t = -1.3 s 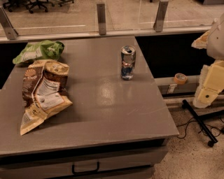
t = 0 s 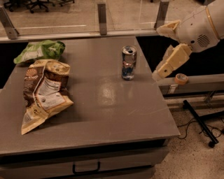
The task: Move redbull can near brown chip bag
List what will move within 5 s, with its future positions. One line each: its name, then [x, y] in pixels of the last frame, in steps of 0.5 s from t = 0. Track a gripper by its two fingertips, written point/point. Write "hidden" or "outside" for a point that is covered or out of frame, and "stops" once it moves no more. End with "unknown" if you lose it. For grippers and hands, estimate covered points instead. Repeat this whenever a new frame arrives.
blue and silver Red Bull can: [128, 63] [128, 63] [128, 63] [128, 63] [128, 63] [127, 59] [123, 45] [115, 32] [106, 36] [93, 56] [83, 70]
robot gripper: [154, 77]/[157, 30] [144, 73]/[151, 32] [134, 68]/[145, 34] [125, 66]/[137, 37] [117, 69]/[127, 44] [115, 62]/[120, 46] [110, 48]/[113, 35] [102, 35]/[103, 21] [93, 38]/[95, 24] [81, 57]/[82, 45] [71, 70]/[73, 59]

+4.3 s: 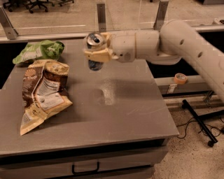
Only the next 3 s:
blue and silver Red Bull can: [96, 51] [86, 65] [82, 71] [80, 73] [77, 73] [75, 73] [77, 74]
robot gripper: [84, 53]/[85, 40] [75, 66]/[76, 55] [70, 73]/[72, 60] [67, 78]/[71, 60] [63, 89]/[69, 60] [66, 94]/[75, 56] [83, 83]/[99, 44]

